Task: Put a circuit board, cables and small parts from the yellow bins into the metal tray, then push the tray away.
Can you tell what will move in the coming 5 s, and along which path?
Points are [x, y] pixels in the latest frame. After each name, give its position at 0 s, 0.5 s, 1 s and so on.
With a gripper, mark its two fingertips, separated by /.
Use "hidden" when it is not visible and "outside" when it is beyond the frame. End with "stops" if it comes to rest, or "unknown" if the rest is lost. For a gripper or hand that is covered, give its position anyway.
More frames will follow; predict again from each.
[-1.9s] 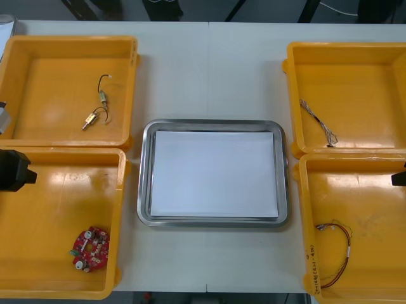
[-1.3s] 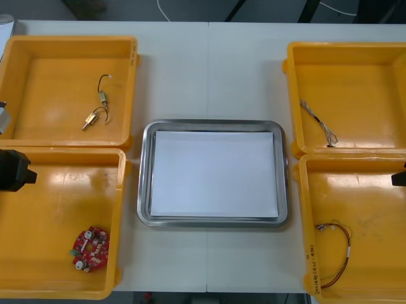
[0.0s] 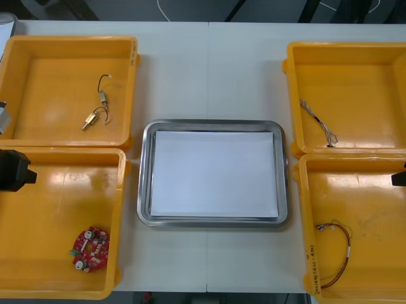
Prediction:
robot's left gripper: [32, 180]/[7, 180] [32, 180]/[7, 180] [32, 180]/[7, 180] [32, 180]/[7, 180] [32, 180]/[7, 180] [33, 180]/[8, 180] [41, 187]/[17, 187] [54, 211]/[33, 207] [73, 220]/[54, 216] [86, 223]/[68, 219] [88, 228]/[70, 224]
robot's right gripper: [393, 181]/outside [393, 181]/outside [393, 181]/outside [393, 181]/outside [393, 181]/outside [393, 182]/outside [399, 192]/outside [392, 213]/outside [384, 241]/outside [378, 253]/outside [368, 249]/[394, 258]

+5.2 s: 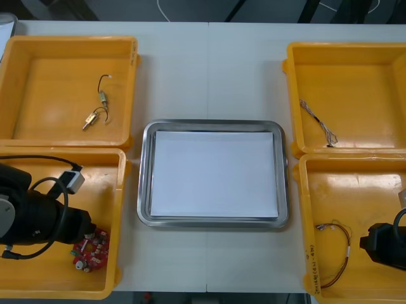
red round circuit board: [91, 249] [88, 249] [86, 249] [74, 236] [65, 220] [70, 187] [114, 183] [142, 188] [170, 193] [174, 195] [174, 194]
red and black cable: [338, 253] [338, 253] [338, 253] [338, 253] [338, 253] [338, 253] [338, 253] [338, 253] [338, 253] [353, 248] [381, 232]
robot's left gripper: [93, 229]/[75, 225] [94, 233]/[77, 229] [88, 232]/[83, 230] [83, 228]/[78, 226] [64, 202]/[59, 201] [75, 170]/[70, 167] [124, 167]/[119, 164] [173, 177]/[168, 174] [182, 177]/[177, 175] stops
robot's right gripper: [362, 244]/[388, 252] [351, 236]/[374, 245] [343, 238]/[365, 246] [340, 247]/[362, 255] [335, 248]/[356, 256] [334, 254]/[355, 262] [334, 253]/[355, 261] [334, 252]/[354, 261] [344, 256]/[344, 256] [368, 262]/[368, 263] [393, 231]/[394, 231]

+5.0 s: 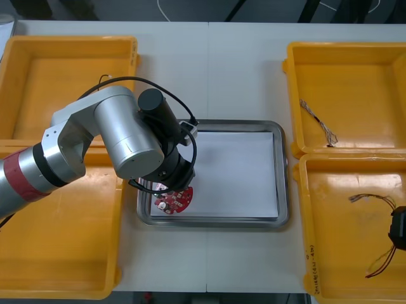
red and black cable: [381, 232] [395, 217] [401, 205] [400, 186] [361, 175] [319, 170] [279, 175] [263, 182] [259, 188] [247, 189] [246, 188]
robot's left gripper: [181, 179]/[176, 176] [189, 182]/[172, 173] [180, 165]/[162, 156] [136, 142]/[115, 136] [102, 126]/[83, 119] [97, 118]/[80, 112] [91, 113]/[77, 104] [101, 120]/[87, 110] [103, 126]/[90, 116] [98, 123]/[93, 119] [97, 122]/[93, 119]
robot's right gripper: [393, 231]/[394, 231] outside outside outside [372, 168]/[373, 167] [321, 161]/[322, 161] [272, 165]/[272, 165] [258, 170]/[258, 169] [254, 180]/[254, 180] [243, 181]/[243, 180] [240, 185]/[240, 185]

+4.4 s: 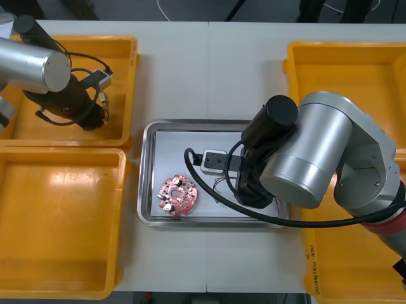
red and black cable: [247, 189] [246, 188] [245, 188] [245, 186] [245, 184] [245, 181] stops
brass solenoid with wire: [93, 118] [90, 115] [87, 112] [93, 109] [106, 106] [118, 104] [124, 103] [124, 103] [126, 104] [128, 104] [132, 106]
robot's left gripper: [100, 124]/[90, 117] [97, 122]/[93, 119] [95, 120]/[91, 117] [93, 110]/[89, 107] [104, 107]/[99, 104] [120, 108]/[115, 106] [126, 108]/[120, 106] [126, 108]/[120, 106] [129, 108]/[122, 107] [131, 108]/[125, 107] [136, 111]/[130, 109]
robot's right gripper: [244, 181]/[244, 180] [240, 185]/[240, 184] [239, 195]/[242, 175] [246, 196]/[249, 175] [245, 197]/[248, 175] [245, 189]/[245, 189] [245, 189]/[245, 189] [247, 187]/[247, 186] [244, 178]/[251, 156] [268, 136]/[281, 115] [326, 104]/[345, 86]

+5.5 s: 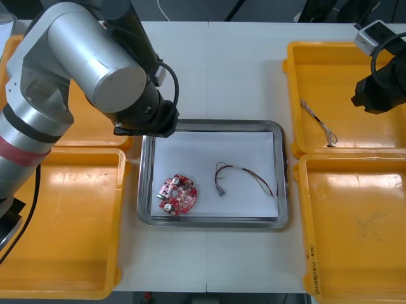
grey wire bundle: [320, 123] [320, 123] [320, 123] [320, 123] [320, 123] [320, 123] [320, 123] [320, 123] [320, 123] [321, 123] [341, 117]
robot's left gripper: [162, 132]/[155, 131] [174, 142]/[168, 141] [172, 147]/[166, 146] [182, 149]/[163, 145] [178, 145]/[159, 142] [155, 123]/[133, 122] [136, 108]/[113, 110] [121, 99]/[100, 103] [111, 93]/[90, 96] [109, 90]/[90, 94] [106, 92]/[88, 96]
robot's right gripper: [355, 102]/[376, 90] [346, 103]/[366, 93] [338, 119]/[353, 106] [326, 117]/[340, 106] [319, 121]/[334, 111] [316, 126]/[330, 116] [313, 129]/[327, 119] [312, 129]/[326, 119] [318, 125]/[320, 124] [320, 125]/[320, 125] [343, 118]/[343, 118]

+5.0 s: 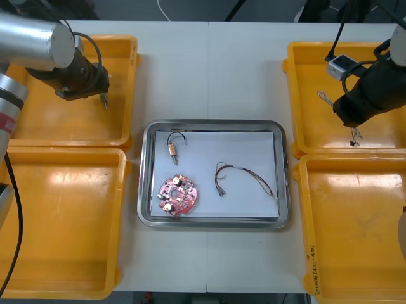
greenish solenoid with wire: [103, 94] [102, 94] [102, 94] [100, 93] [94, 91] [90, 87] [85, 87] stops
grey wire bundle: [341, 117] [325, 110] [308, 102] [287, 101] [256, 123] [241, 138] [242, 146] [243, 152] stops
robot's left gripper: [106, 92]/[88, 96] [110, 96]/[93, 102] [106, 96]/[101, 97] [106, 96]/[101, 97] [98, 94]/[93, 96] [95, 89]/[90, 91] [89, 90]/[83, 91] stops
robot's right gripper: [343, 118]/[343, 118] [348, 93]/[348, 92] [330, 95]/[331, 94] [289, 98]/[289, 97] [259, 121]/[259, 121] [244, 133]/[244, 132] [242, 138]/[242, 138] [247, 150]/[247, 149] [245, 159]/[244, 140] [240, 158]/[239, 138] [251, 159]/[249, 139]

